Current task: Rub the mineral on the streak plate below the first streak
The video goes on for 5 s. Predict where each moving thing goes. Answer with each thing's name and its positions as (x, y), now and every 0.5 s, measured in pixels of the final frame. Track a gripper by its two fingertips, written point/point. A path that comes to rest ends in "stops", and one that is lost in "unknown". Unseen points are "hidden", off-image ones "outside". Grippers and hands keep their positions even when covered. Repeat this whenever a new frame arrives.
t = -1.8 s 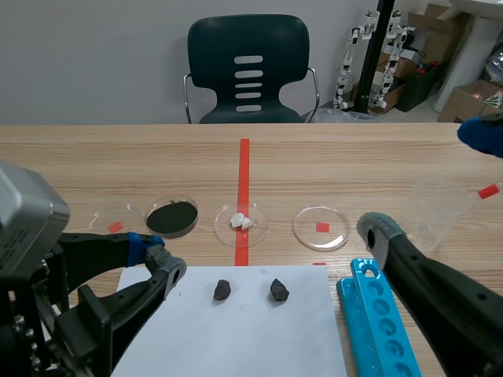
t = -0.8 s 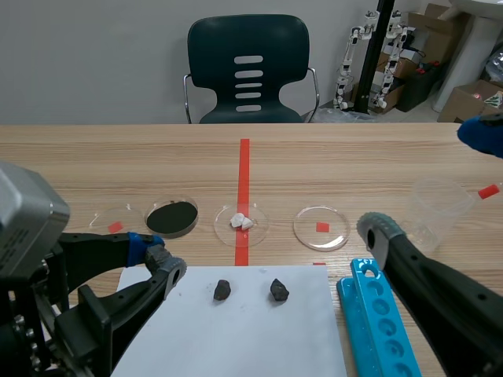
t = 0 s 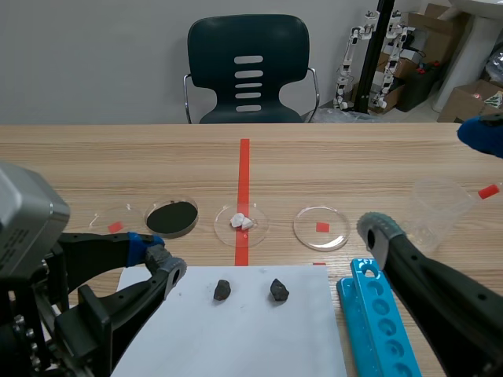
dark gray mineral: (158, 258) (149, 279) (89, 331) hidden hidden hidden hidden hidden hidden hidden hidden
robot's left gripper: (158, 248)/(170, 259) (149, 268)/(161, 279) (88, 322)/(99, 331) (33, 348)/(46, 353) (27, 358)/(40, 360) (34, 360)/(47, 361) (43, 363)/(56, 363) (42, 360)/(55, 361) outside/(14, 362) (57, 359)/(70, 359) outside

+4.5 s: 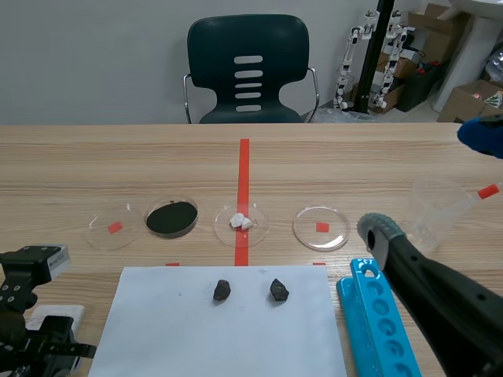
dark gray mineral: hidden hidden hidden hidden hidden hidden hidden hidden hidden (102, 257) (127, 252)
robot's left gripper: (57, 359)/(70, 359) outside (36, 364)/(50, 365) (13, 365)/(27, 366) (5, 367)/(20, 368) (59, 362)/(71, 363) (12, 361)/(26, 362) (4, 347)/(19, 349) (67, 289)/(80, 292) (113, 247)/(125, 255) (163, 234)/(176, 247)

